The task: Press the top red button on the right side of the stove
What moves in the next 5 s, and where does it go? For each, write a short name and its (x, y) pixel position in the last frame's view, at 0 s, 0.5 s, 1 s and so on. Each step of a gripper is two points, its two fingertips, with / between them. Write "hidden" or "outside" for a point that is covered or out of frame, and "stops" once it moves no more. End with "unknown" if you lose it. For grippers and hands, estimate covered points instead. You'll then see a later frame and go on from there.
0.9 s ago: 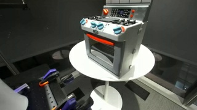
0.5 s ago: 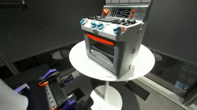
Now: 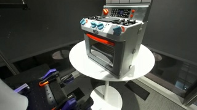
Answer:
black robot gripper: outside outside outside outside outside (125, 2)/(139, 4) (129, 7)/(141, 10) (130, 10)/(142, 14) (131, 11)/(142, 14) stops

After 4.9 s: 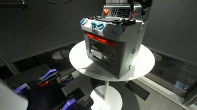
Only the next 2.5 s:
black robot gripper: (132, 12)/(143, 15) (126, 11)/(138, 14) (119, 9)/(134, 11) (111, 8)/(129, 7) (102, 5)/(121, 4) (99, 5)/(119, 5)

